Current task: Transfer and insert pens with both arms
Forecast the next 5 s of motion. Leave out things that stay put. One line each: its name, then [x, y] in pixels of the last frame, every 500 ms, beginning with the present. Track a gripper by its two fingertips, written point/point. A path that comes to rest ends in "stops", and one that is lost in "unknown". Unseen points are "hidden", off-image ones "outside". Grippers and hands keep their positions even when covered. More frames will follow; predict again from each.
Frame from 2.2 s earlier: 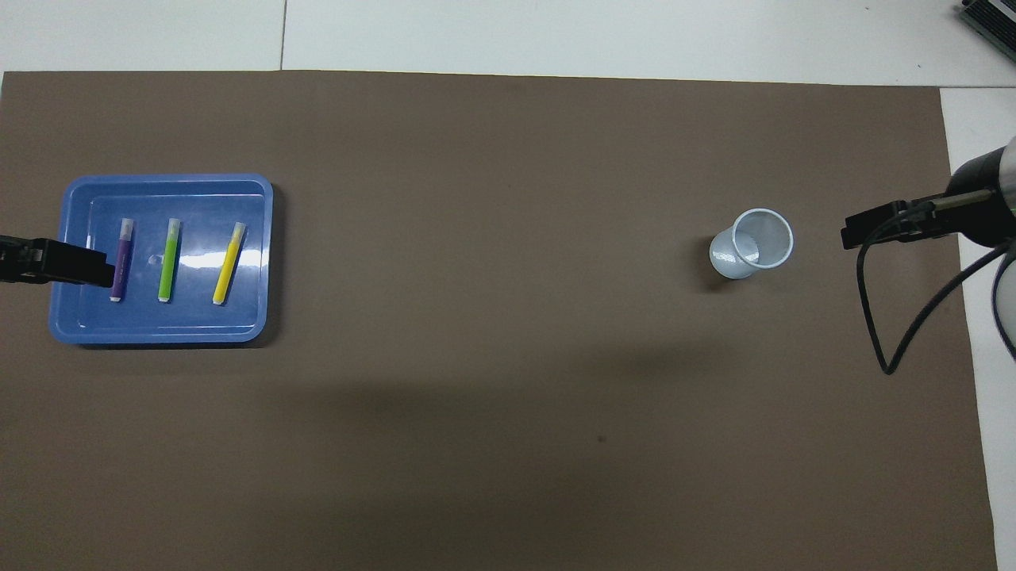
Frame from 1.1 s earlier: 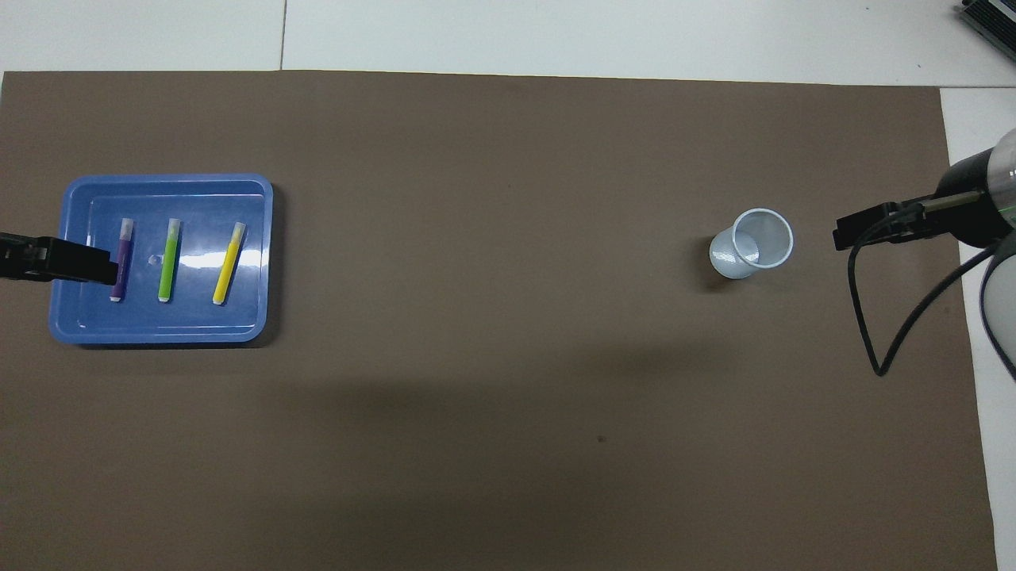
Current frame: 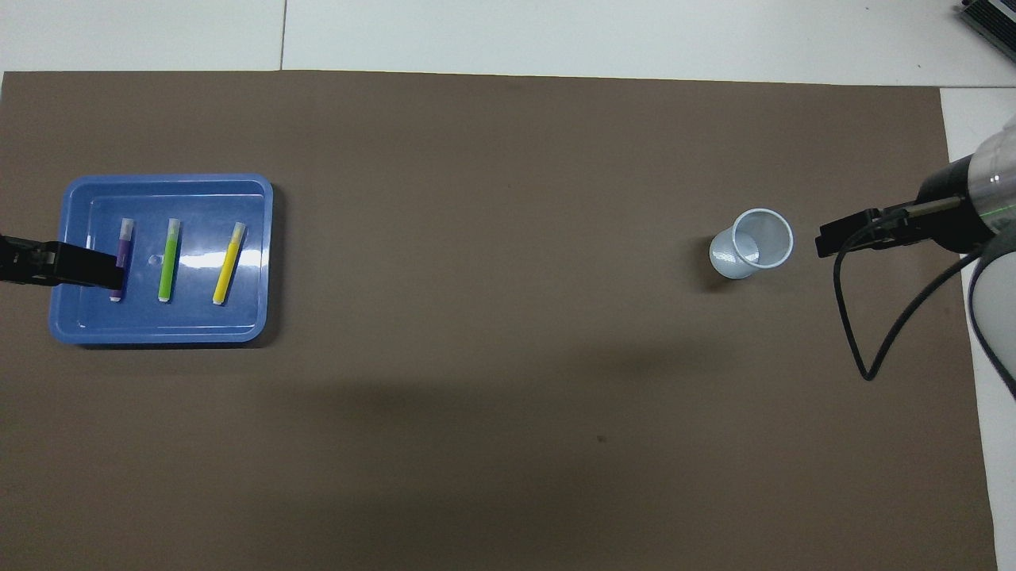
robot's left gripper: [112, 276]/[22, 271] [128, 296]/[41, 291] [139, 283]/[54, 279] [170, 262]/[97, 259] [170, 257]/[101, 251] [192, 256]/[129, 251] [220, 243]/[166, 239] [225, 242]/[179, 238] [229, 251]/[186, 248] [238, 256]/[198, 253] [239, 261]/[200, 258]
robot's right gripper: [903, 236]/[824, 247] [894, 238]/[815, 251] [889, 240]/[810, 253] [877, 241]/[799, 255] [875, 240]/[797, 255] [874, 240]/[796, 255] [873, 238]/[795, 253] [865, 240]/[786, 253] [840, 247]/[762, 253] stops

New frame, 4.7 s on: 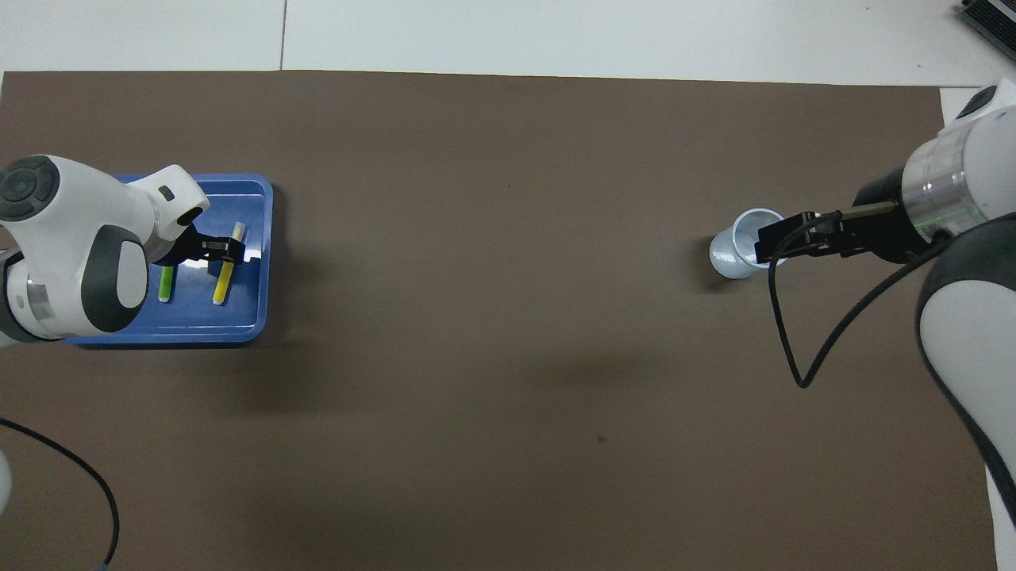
yellow pen: [229, 263] [229, 263] [229, 263] [225, 263] [218, 264] [220, 259] [264, 268] [340, 282] [390, 278] [444, 275] [458, 274]
robot's left gripper: [238, 256]/[198, 253] [239, 262]/[202, 259] [234, 262]/[210, 260] [228, 263]/[219, 262] [215, 256]/[205, 256] [239, 261]/[230, 265] [291, 279]/[283, 287] [357, 277]/[353, 288] [403, 275]/[400, 286] [454, 262]/[454, 274] [466, 265]/[466, 277]
robot's right gripper: [837, 248]/[760, 253] [834, 250]/[757, 253] [833, 251]/[756, 254] [833, 252]/[756, 253] [832, 252]/[755, 253] [795, 256]/[721, 241] [692, 253]/[629, 210] [612, 266]/[559, 210] [544, 294]/[495, 238] [516, 279]/[475, 221] [522, 270]/[482, 214]

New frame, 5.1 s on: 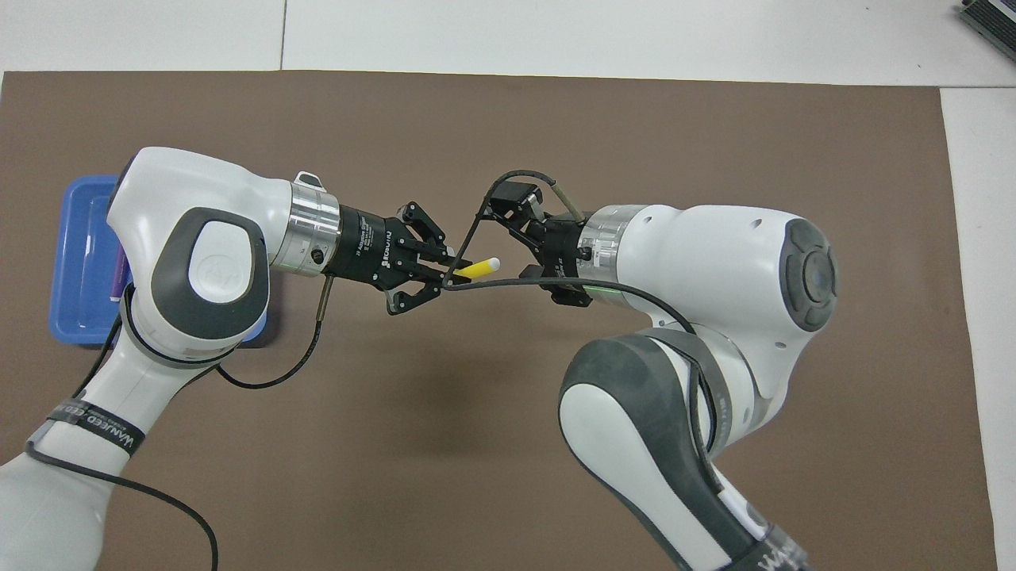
yellow pen: [459, 274] [463, 266] [463, 263] [463, 262] [463, 261] [463, 258] [465, 254] [476, 247] [527, 244] [637, 246] [729, 241]
robot's left gripper: [467, 265]/[466, 277] [472, 254]/[472, 266] [472, 253]/[472, 265] [472, 253]/[472, 265] [470, 252]/[470, 264] [469, 251]/[469, 263] [468, 242]/[468, 277] [459, 246]/[452, 314] [408, 267]/[389, 331] [383, 295]/[347, 351] [315, 289]/[265, 327]
robot's right gripper: [520, 272]/[481, 215] [508, 275]/[473, 221] [496, 269]/[472, 232] [490, 262]/[475, 239] [491, 257]/[481, 242] [491, 256]/[482, 242] [490, 255]/[482, 243] [496, 246]/[488, 235] [555, 223]/[545, 214] [653, 228]/[640, 227] [753, 213]/[740, 218]

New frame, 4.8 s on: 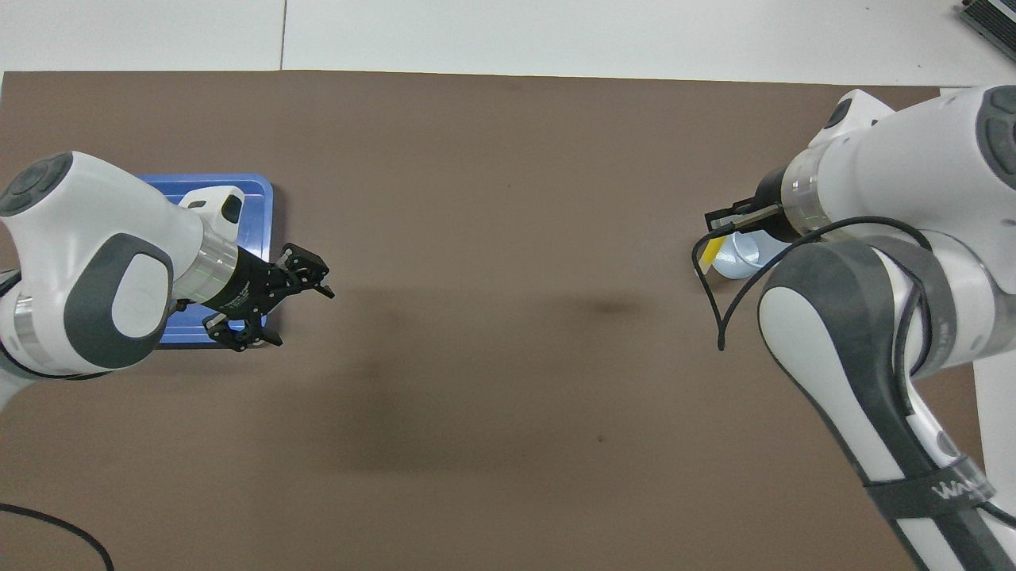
yellow pen: [716, 243] [751, 238] [763, 224] [765, 231] [760, 238] [764, 230] [767, 228] [767, 228] hidden hidden hidden
green pen: hidden hidden [170, 260] [170, 260] [170, 260] [170, 260] [170, 260] [170, 260] [174, 263] [177, 258] [196, 275]
robot's left gripper: [334, 293]/[288, 338] [282, 277]/[227, 304] [219, 262]/[164, 274] [187, 238]/[133, 247] [184, 241]/[134, 248] [181, 242]/[140, 243] [189, 248]/[148, 250] [185, 252]/[160, 252] [180, 254]/[170, 254] [186, 246]/[177, 247] [203, 264]/[194, 269]
robot's right gripper: [725, 221]/[712, 224] [785, 196]/[772, 203] [785, 187]/[773, 193] [787, 205]/[775, 210] [789, 219]/[776, 225] [815, 206]/[762, 230] [813, 200]/[751, 220] [740, 216]/[680, 213] [695, 232]/[639, 209] [658, 243]/[608, 202] [616, 243]/[572, 189]

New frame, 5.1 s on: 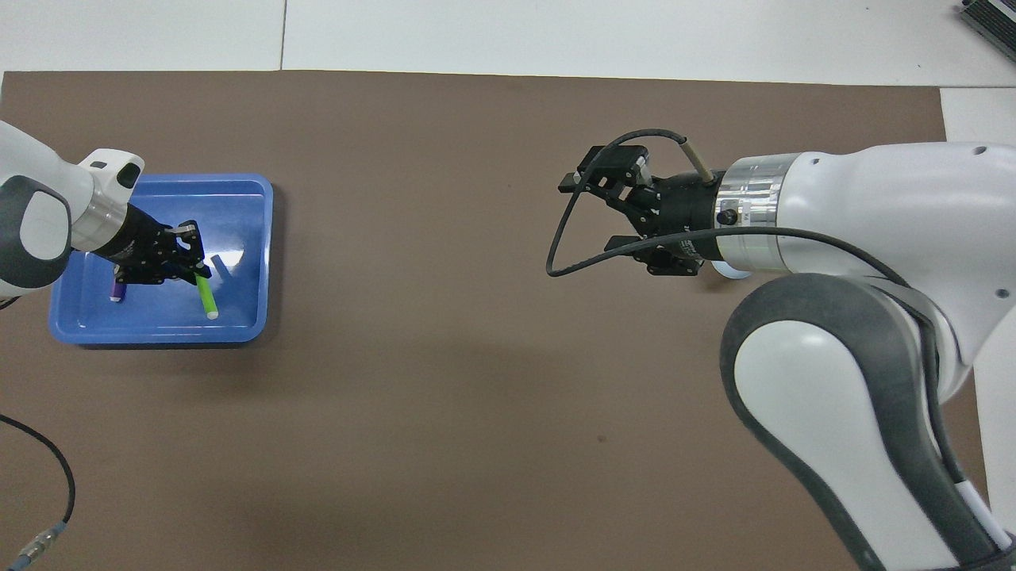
green pen: [200, 279] [227, 295] [280, 293] [362, 292] [406, 284] [436, 282] [430, 282] [425, 279] [423, 276] [427, 276] [455, 272]
robot's left gripper: [204, 270]/[195, 275] [229, 291]/[221, 297] [295, 290]/[288, 300] [366, 289]/[360, 300] [415, 277]/[411, 289] [447, 275]/[444, 287] [432, 275]/[428, 287] [433, 276]/[430, 288] [426, 271]/[423, 283] [428, 270]/[423, 286] [425, 250]/[406, 312]
robot's right gripper: [609, 243]/[566, 186] [567, 253]/[528, 192] [513, 283]/[475, 221] [477, 294]/[440, 235] [460, 293]/[425, 233] [455, 294]/[419, 237] [459, 290]/[426, 239] [452, 283]/[428, 246] [444, 275]/[437, 264] [444, 274]/[437, 263] [461, 269]/[453, 258]

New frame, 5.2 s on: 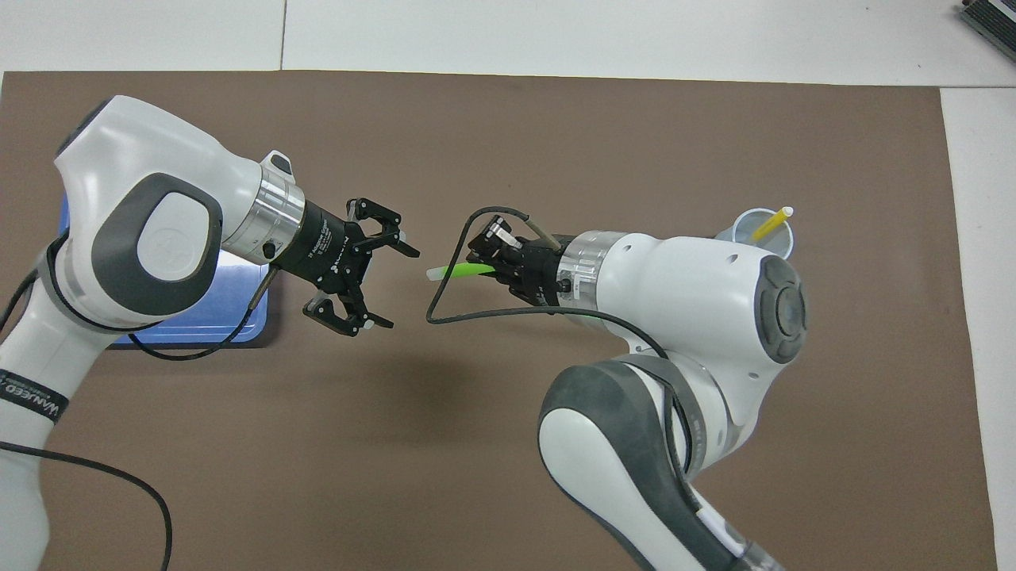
green pen: [468, 270] [541, 273] [708, 254] [757, 238] [755, 242] [747, 248] [745, 249] [752, 240] hidden hidden hidden
robot's left gripper: [410, 256]/[385, 321] [397, 278]/[367, 338] [386, 297]/[349, 353] [347, 293]/[294, 336] [314, 275]/[255, 306] [252, 259]/[193, 281] [254, 259]/[195, 279] [201, 250]/[141, 262] [173, 238]/[114, 242] [151, 236]/[93, 234] [151, 234]/[95, 228]
robot's right gripper: [489, 265]/[479, 255] [614, 257]/[601, 255] [721, 223]/[708, 229] [775, 206]/[762, 213] [768, 218]/[757, 225] [761, 231]/[750, 237] [769, 231]/[735, 251] [782, 222]/[728, 254] [757, 218]/[697, 246] [715, 228]/[651, 246] [661, 252]/[597, 251]

